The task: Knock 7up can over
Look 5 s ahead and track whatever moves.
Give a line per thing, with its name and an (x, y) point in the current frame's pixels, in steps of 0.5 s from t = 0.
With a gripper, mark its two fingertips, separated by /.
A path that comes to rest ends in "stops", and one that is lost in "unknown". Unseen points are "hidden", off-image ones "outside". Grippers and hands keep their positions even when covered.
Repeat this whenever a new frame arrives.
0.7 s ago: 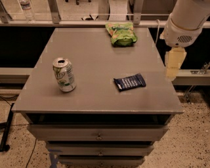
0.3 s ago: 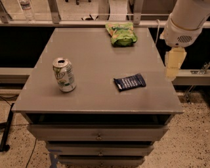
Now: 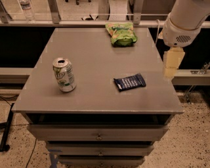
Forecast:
robot gripper: (168, 79)/(159, 37) (154, 79)/(148, 39) (143, 80)/(139, 41) (134, 80)/(132, 44) (125, 81)/(124, 46) (109, 82)/(109, 48) (95, 84)/(96, 51) (83, 88)/(84, 55) (75, 90)/(78, 57) (69, 92)/(73, 57) (63, 91)/(68, 58)

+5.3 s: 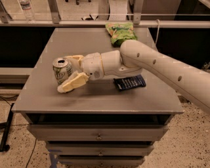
7up can: (64, 75) (66, 74) (70, 73) (77, 65) (84, 57) (85, 52) (76, 58) (69, 66) (68, 73) (67, 74) (66, 74)
robot gripper: (59, 90)/(65, 58) (58, 83)/(65, 64) (63, 80)/(69, 63) (71, 73)/(76, 55) (79, 66)/(82, 46) (83, 63)/(82, 42) (76, 70)/(70, 50) (72, 78)/(61, 60) (73, 84)/(58, 70) (74, 85)/(58, 71) (73, 85)/(58, 72)

